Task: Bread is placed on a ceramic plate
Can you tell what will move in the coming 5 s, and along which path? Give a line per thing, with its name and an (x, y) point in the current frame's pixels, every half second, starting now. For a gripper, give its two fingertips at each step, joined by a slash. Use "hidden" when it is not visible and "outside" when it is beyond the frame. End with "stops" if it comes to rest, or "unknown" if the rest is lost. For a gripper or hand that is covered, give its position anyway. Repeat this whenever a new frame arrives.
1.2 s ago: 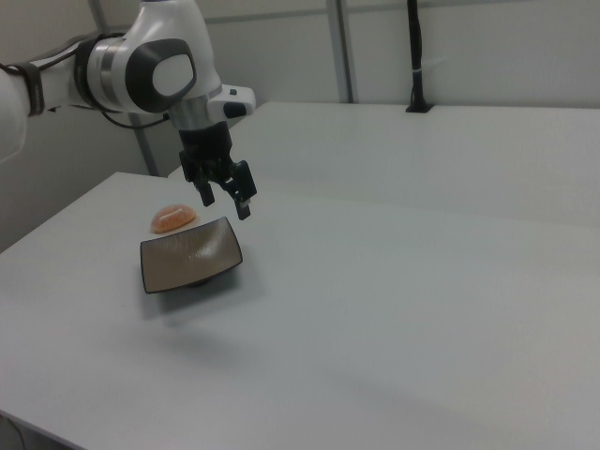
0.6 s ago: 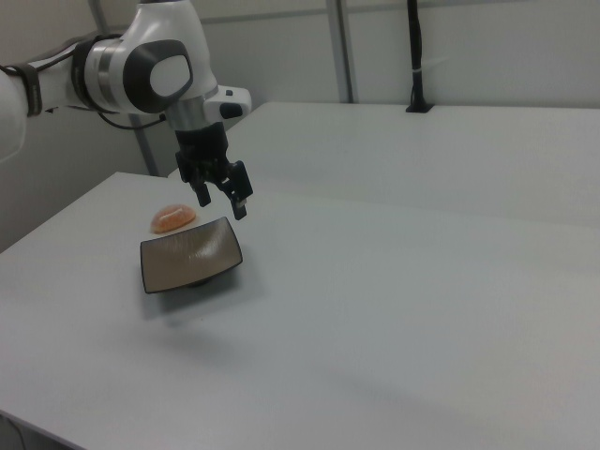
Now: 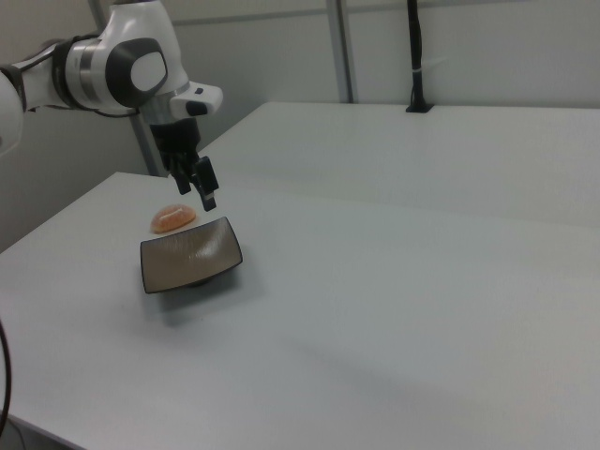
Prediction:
orange bread roll: (173, 218) (173, 218) (173, 218) (173, 218) (173, 218) (173, 218) (173, 218) (170, 209) (167, 202) (169, 204) (176, 232)
gripper: (212, 209)/(189, 194) (181, 199)/(166, 180) (170, 206)/(156, 183) (179, 219)/(167, 195) (180, 217)/(165, 193) (177, 226)/(160, 203) (175, 229)/(162, 213) (171, 225)/(164, 217) (163, 197)/(156, 189) (166, 207)/(158, 200) (172, 238)/(164, 230)

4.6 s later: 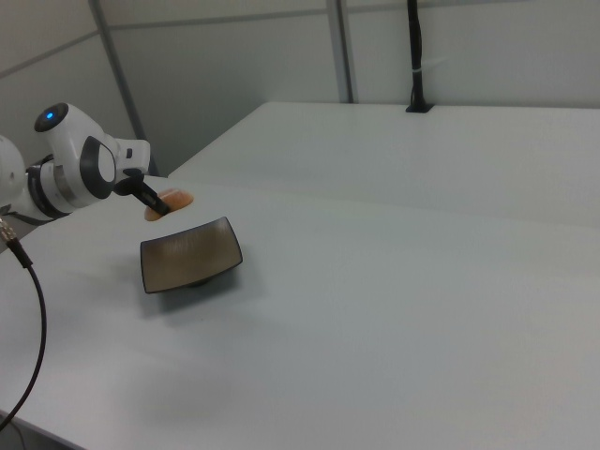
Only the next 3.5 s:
orange bread roll: (169, 204) (177, 237) (185, 259) stops
gripper: (167, 211)/(159, 203) (174, 243)/(166, 236) (181, 263)/(163, 247) (184, 255)/(163, 239) (178, 250)/(149, 241) (192, 235)/(160, 228) (226, 229)/(195, 219) (234, 225)/(204, 214)

